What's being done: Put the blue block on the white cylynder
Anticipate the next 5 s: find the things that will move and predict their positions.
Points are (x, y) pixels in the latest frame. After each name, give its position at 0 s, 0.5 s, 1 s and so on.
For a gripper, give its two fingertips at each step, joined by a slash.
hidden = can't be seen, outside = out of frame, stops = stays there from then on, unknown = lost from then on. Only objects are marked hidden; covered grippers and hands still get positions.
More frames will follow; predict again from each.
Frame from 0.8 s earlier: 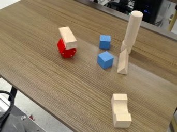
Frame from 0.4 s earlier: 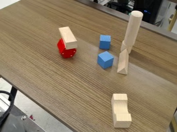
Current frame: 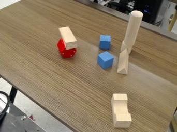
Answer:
blue cube: (105, 42) (105, 42) (105, 42) (105, 42) (105, 42) (104, 42) (103, 40) (102, 39) (104, 28) (107, 17) hidden
black robot gripper: outside outside (90, 25)/(112, 28) (87, 35)/(108, 39) (86, 39)/(107, 42) (89, 41)/(108, 44) (91, 41)/(109, 44) (94, 42)/(110, 45) (97, 32)/(113, 34) (99, 22)/(115, 23) outside

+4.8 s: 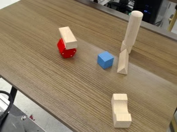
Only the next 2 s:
blue cube: hidden hidden (152, 2) (148, 5) (144, 4)
black robot gripper: outside outside (142, 5)/(160, 7) (139, 7)/(156, 9) (135, 5)/(152, 8)

